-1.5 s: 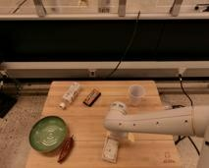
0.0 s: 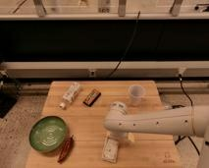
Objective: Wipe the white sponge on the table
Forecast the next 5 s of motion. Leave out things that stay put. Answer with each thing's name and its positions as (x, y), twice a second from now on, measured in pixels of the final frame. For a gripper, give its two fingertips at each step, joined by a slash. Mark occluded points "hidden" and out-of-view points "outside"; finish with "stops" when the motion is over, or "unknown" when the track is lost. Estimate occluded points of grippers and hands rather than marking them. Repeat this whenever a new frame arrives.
white sponge: (110, 149) (110, 149) (110, 149) (111, 150) (112, 152) (112, 153) (112, 153) (112, 153) (112, 153) (114, 154) (114, 153)
robot's right gripper: (132, 143)/(110, 139) (132, 143)/(110, 139) (132, 143)/(110, 139) (132, 143)/(110, 139) (133, 143)/(110, 137) (134, 140)/(111, 133) (134, 143)/(110, 137) (132, 147)/(108, 142) (130, 149)/(108, 144) (122, 149)/(113, 147) (119, 148)/(117, 148)

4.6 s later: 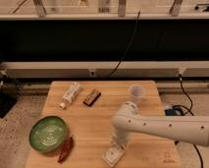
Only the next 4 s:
white sponge: (114, 155) (114, 153) (115, 149) (116, 145) (119, 141) (122, 138) (125, 136) (125, 133) (122, 131)
robot's right gripper: (121, 149)/(115, 148) (120, 147)/(118, 147) (121, 144)/(119, 144) (123, 139)/(121, 138) (126, 135)/(124, 134) (128, 134)/(127, 133) (132, 131)/(131, 131) (128, 127)/(127, 127) (127, 126)/(125, 126)

